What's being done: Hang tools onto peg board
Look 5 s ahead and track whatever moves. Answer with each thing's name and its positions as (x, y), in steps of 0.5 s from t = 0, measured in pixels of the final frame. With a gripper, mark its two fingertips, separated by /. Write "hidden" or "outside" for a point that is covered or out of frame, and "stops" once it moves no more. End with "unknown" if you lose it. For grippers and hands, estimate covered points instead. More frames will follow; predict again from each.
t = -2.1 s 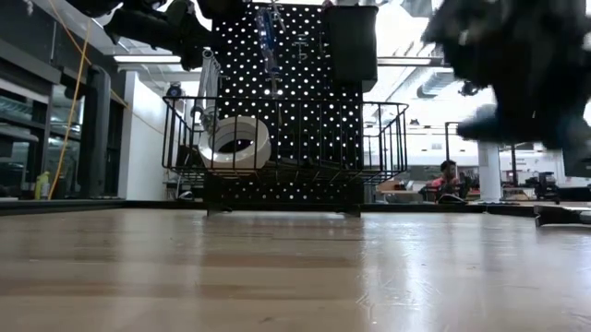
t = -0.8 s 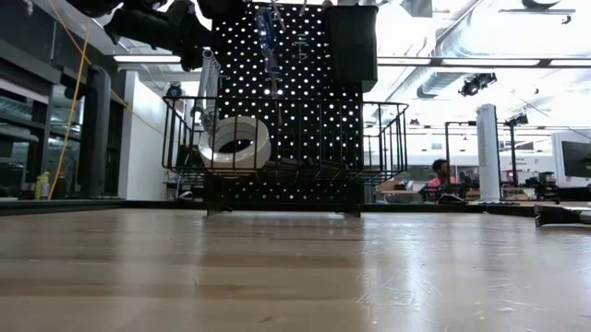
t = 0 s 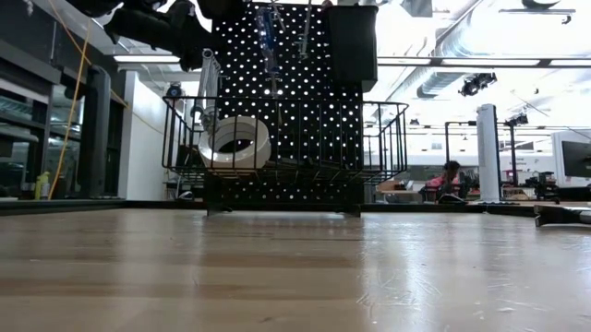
dark green-handled screwdriver: (307, 17) (310, 18) (307, 23) (304, 30) stops
dark hand tool with metal band: (573, 216) (573, 216) (573, 216) (573, 216) (573, 216) (573, 216) (573, 216) (573, 216) (573, 216) (569, 210) (554, 192)
robot's right gripper: outside outside outside/(316, 0) outside outside outside (570, 145)/outside (582, 155)/outside outside outside (578, 225)/outside

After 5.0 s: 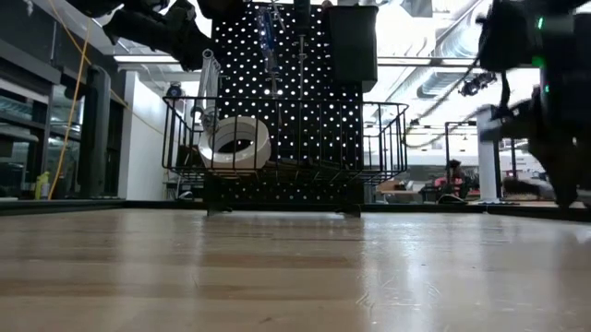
dark hand tool with metal band: (554, 192) (480, 72) hidden hidden (320, 9) stops
robot's right gripper: (578, 225)/outside (466, 92)/(474, 94) outside outside outside outside outside/(352, 0) outside outside outside outside

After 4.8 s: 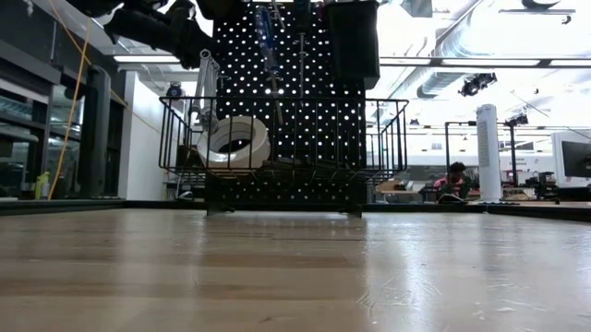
clear safety glasses: hidden hidden hidden (513, 127) (346, 56) (308, 63) (313, 94) (328, 128) (340, 148) (344, 152) (344, 152)
robot's left gripper: (225, 63)/(226, 52) (225, 62)/(227, 51) (225, 63)/(227, 51) (225, 63)/(227, 51) (225, 62)/(227, 51) (225, 62)/(227, 51) (226, 61)/(227, 50) (226, 60)/(227, 49) (226, 61)/(227, 50) (224, 60)/(226, 49) (218, 53)/(219, 39)
robot's right gripper: outside outside outside (541, 83)/(541, 84) (316, 15)/(316, 15) (330, 16)/(330, 16) (343, 70)/(343, 70) (349, 95)/(349, 97) (343, 88)/(346, 102) (369, 61)/(374, 75) (374, 54)/(379, 68)

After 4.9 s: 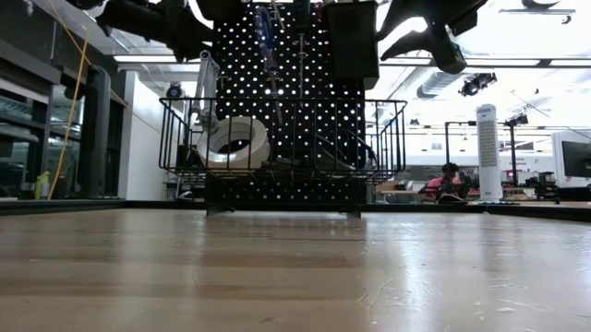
robot's left gripper: (220, 54)/(222, 40) (214, 58)/(216, 44) (202, 50)/(204, 34) (189, 35)/(190, 15) outside outside outside outside (169, 35)/(169, 35) (172, 20)/(172, 20) (171, 29)/(171, 29)
robot's right gripper: (374, 54)/(379, 68) (374, 55)/(379, 69) (374, 55)/(380, 70) (374, 54)/(379, 68) (420, 16)/(424, 25) (445, 2)/(445, 2) outside outside outside (411, 14)/(411, 14) (414, 94)/(414, 94)

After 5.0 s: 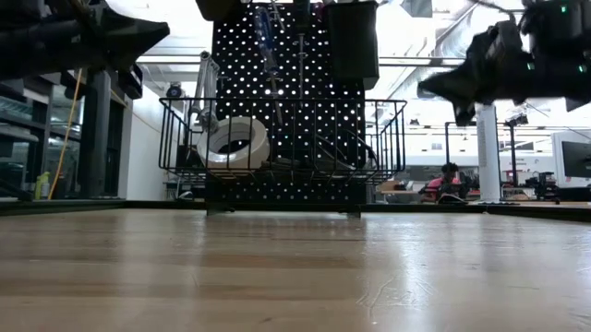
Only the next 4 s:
robot's left gripper: (171, 29)/(171, 29) (164, 30)/(164, 30) (146, 55)/(146, 55) (129, 65)/(129, 65) stops
robot's right gripper: (414, 94)/(414, 94) (440, 184)/(440, 184) (445, 159)/(445, 159) (456, 52)/(456, 52) (452, 69)/(452, 69) (450, 89)/(450, 89) (450, 105)/(450, 105) stops

